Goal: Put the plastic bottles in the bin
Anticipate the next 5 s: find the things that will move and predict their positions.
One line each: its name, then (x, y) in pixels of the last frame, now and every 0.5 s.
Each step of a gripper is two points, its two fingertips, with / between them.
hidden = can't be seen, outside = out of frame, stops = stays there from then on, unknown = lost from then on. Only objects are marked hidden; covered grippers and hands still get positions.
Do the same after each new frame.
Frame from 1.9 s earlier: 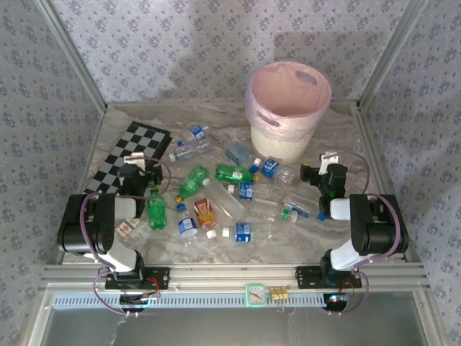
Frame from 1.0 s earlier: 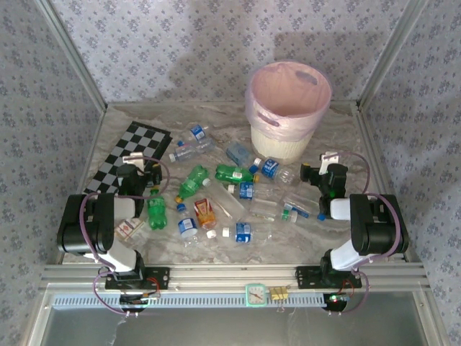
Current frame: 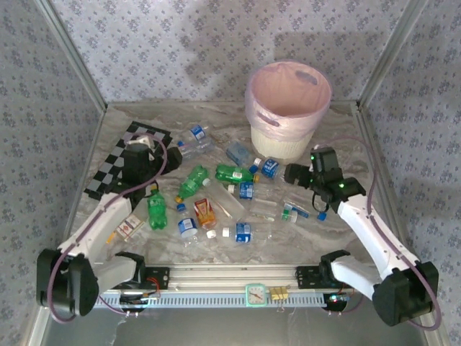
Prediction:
blue-label bottle with white cap: (249, 233) (249, 233) (249, 233) (247, 239) (246, 241) (243, 188) (275, 100) (280, 86) (277, 94) hidden hidden
robot's left gripper: (153, 161)/(175, 152) (151, 173)/(171, 159) (154, 177)/(172, 162) (149, 178)/(168, 163) (149, 179)/(167, 164) (151, 179)/(170, 164) (146, 180)/(166, 166) (143, 187)/(165, 174) (142, 190)/(165, 178) (141, 193)/(164, 182) (138, 189)/(161, 177)
robot's right gripper: (291, 171)/(316, 178) (243, 220)/(266, 210) (237, 242)/(252, 221) (240, 249)/(250, 227) (242, 245)/(247, 231) (235, 204)/(245, 194) (264, 93)/(277, 92) (289, 60)/(301, 64) (272, 95)/(284, 98) (265, 92)/(289, 96) (272, 77)/(301, 82)

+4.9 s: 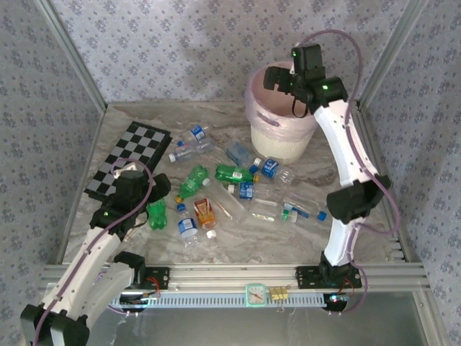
green bottle with yellow cap: (157, 210) (157, 210) (157, 210) (157, 210) (157, 210) (158, 209) (155, 197) (189, 158) (232, 112) (270, 81) (284, 89)
robot's left gripper: (140, 191)/(163, 179) (130, 188)/(154, 175) (138, 207)/(162, 196) (144, 217)/(168, 207) (149, 215)/(166, 208) (151, 217)/(166, 211) (152, 208)/(165, 203) (158, 156)/(170, 151) (222, 111)/(236, 112) (268, 84)/(281, 87) (273, 93)/(287, 97)
robot's right gripper: (271, 78)/(299, 83) (257, 118)/(286, 117) (232, 169)/(258, 161) (219, 174)/(245, 166) (226, 172)/(253, 167) (235, 173)/(262, 169) (251, 172)/(277, 172) (260, 177)/(286, 178) (272, 184)/(298, 187) (279, 185)/(304, 190) (280, 185)/(305, 191)

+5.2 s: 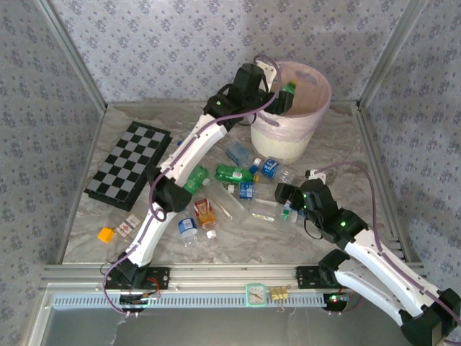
clear bottle with green neck band: (272, 211) (272, 211) (272, 211) (272, 211) (272, 211) (274, 216) (279, 221) (285, 226) stops
robot's left gripper: (270, 92)/(289, 97) (268, 86)/(289, 93) (232, 113)/(255, 121) (177, 171)/(203, 168) (165, 175)/(188, 165) (169, 176)/(191, 166) (172, 178)/(195, 169) (172, 178)/(195, 169) (172, 178)/(195, 169) (174, 179)/(197, 170) (171, 176)/(193, 167)
robot's right gripper: (281, 187)/(306, 192) (281, 187)/(306, 193) (280, 193)/(306, 198) (262, 201)/(286, 200) (249, 202)/(273, 196) (247, 210)/(270, 202) (255, 221)/(278, 210) (260, 228)/(283, 214) (263, 225)/(287, 211) (273, 234)/(296, 219) (264, 225)/(287, 213)

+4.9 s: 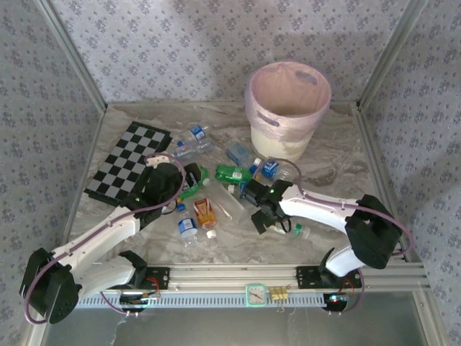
clear bottle with green neck band: (285, 225) (281, 230) (276, 227) (263, 190) (273, 125) (292, 70) (277, 86) (274, 102) hidden hidden hidden
robot's left gripper: (171, 177)/(194, 167) (171, 177)/(194, 168) (171, 177)/(194, 168) (174, 178)/(197, 170) (170, 170)/(194, 164) (168, 169)/(192, 164) (161, 167)/(185, 162) (160, 168)/(185, 163) (162, 168)/(186, 163) (163, 140)/(187, 139) (185, 119)/(205, 126)
robot's right gripper: (264, 225)/(288, 211) (265, 229)/(284, 219) (265, 224)/(278, 217) (251, 185)/(264, 181) (262, 109)/(276, 107) (287, 56)/(302, 58) (272, 74)/(285, 75) (265, 89)/(284, 91) (267, 78)/(294, 78) (261, 124)/(288, 120) (267, 168)/(292, 169)

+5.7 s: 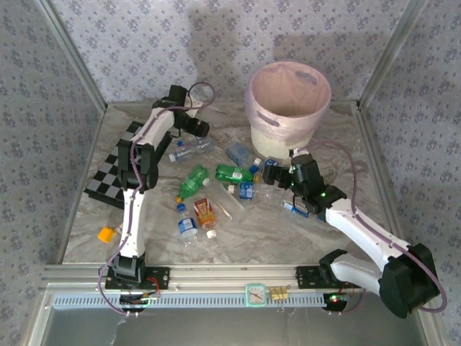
blue-label bottle with blue cap: (197, 133) (196, 133) (196, 133) (196, 131) (202, 122) (234, 98) (271, 83) (279, 100) hidden hidden hidden
robot's left gripper: (189, 127)/(205, 132) (190, 131)/(205, 136) (191, 131)/(206, 137) (194, 136)/(203, 140) (193, 121)/(203, 123) (226, 93)/(236, 97) (277, 73)/(286, 78) (277, 80)/(290, 86) (277, 82)/(293, 90) (261, 107)/(280, 122) (214, 149)/(238, 156)
robot's right gripper: (268, 169)/(292, 172) (268, 169)/(292, 172) (269, 169)/(294, 172) (270, 168)/(295, 172) (273, 169)/(297, 172) (276, 175)/(299, 179) (279, 175)/(303, 179) (287, 176)/(310, 182) (292, 180)/(315, 187) (291, 187)/(315, 195) (288, 186)/(312, 194)

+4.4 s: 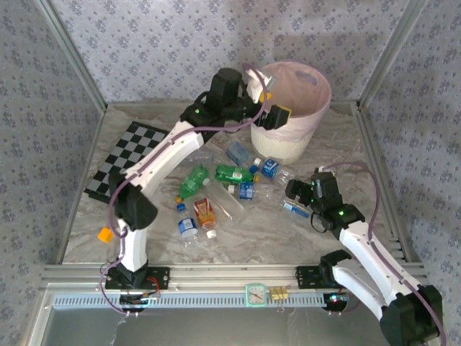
clear square bottle with blue cap: (303, 208) (303, 208) (303, 208) (301, 213) (295, 222) (292, 225) (291, 226) (291, 228) (292, 230) (287, 232) (272, 206)
robot's left gripper: (270, 97)/(288, 111) (224, 142)/(246, 152) (200, 161)/(224, 161) (199, 160)/(223, 158) (198, 163)/(222, 160) (196, 162)/(220, 160) (194, 161)/(218, 158) (194, 162)/(218, 160) (194, 162)/(218, 159) (190, 164)/(214, 161) (177, 165)/(201, 159)
robot's right gripper: (292, 185)/(316, 193) (288, 186)/(312, 193) (288, 189)/(312, 196) (288, 198)/(312, 205) (278, 205)/(303, 212) (272, 210)/(298, 210) (276, 213)/(303, 211) (273, 222)/(299, 217) (273, 227)/(298, 221) (272, 224)/(289, 220) (265, 196)/(276, 194)

